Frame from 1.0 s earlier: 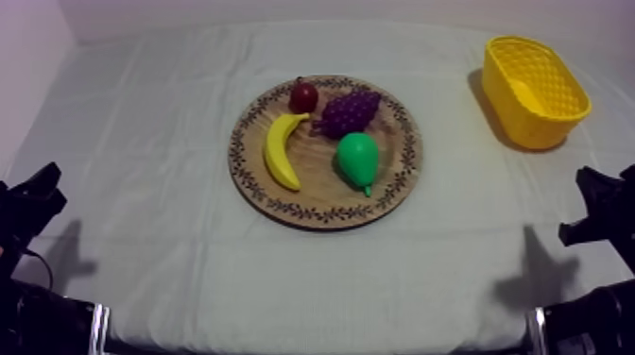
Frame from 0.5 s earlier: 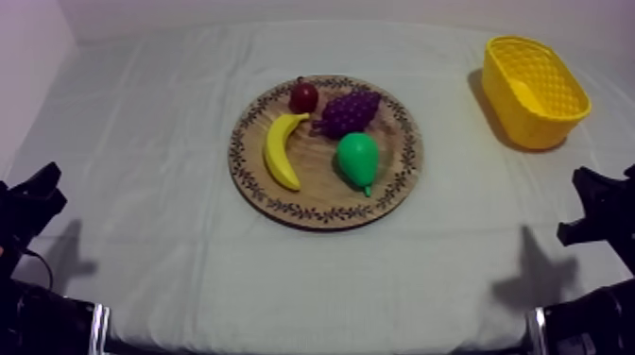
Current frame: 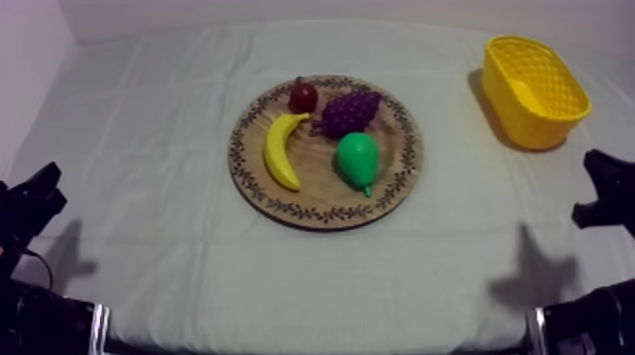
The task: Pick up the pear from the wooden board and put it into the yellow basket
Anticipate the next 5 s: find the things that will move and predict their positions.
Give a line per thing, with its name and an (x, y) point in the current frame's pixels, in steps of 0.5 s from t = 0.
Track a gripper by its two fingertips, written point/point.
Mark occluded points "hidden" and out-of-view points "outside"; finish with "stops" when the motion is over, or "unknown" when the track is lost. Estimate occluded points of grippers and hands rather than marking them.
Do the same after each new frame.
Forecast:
green toy pear: (358, 161) (358, 161) (358, 161) (358, 161) (358, 161) (358, 161) (358, 161) (358, 161) (355, 163) (371, 132) (481, 26)
robot's right gripper: (582, 162)/(583, 162) (607, 55)/(607, 55) (556, 3)/(557, 4) (471, 63)/(472, 63) (403, 91)/(438, 91) (358, 111)/(417, 107) (348, 134)/(403, 127) (340, 164)/(393, 154) (339, 163)/(377, 155) (353, 131)/(391, 124) (468, 17)/(506, 26)

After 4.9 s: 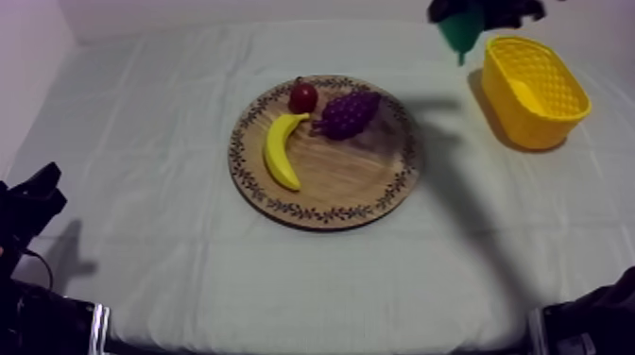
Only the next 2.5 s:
green toy pear: (460, 25) (562, 33) (552, 75) (529, 79) (512, 85) (518, 98)
robot's right gripper: (440, 28)/(479, 34) (539, 35)/(572, 50) (535, 63)/(570, 78) (547, 42)/(586, 60) (581, 17)/(608, 31) (622, 91)/(624, 92)

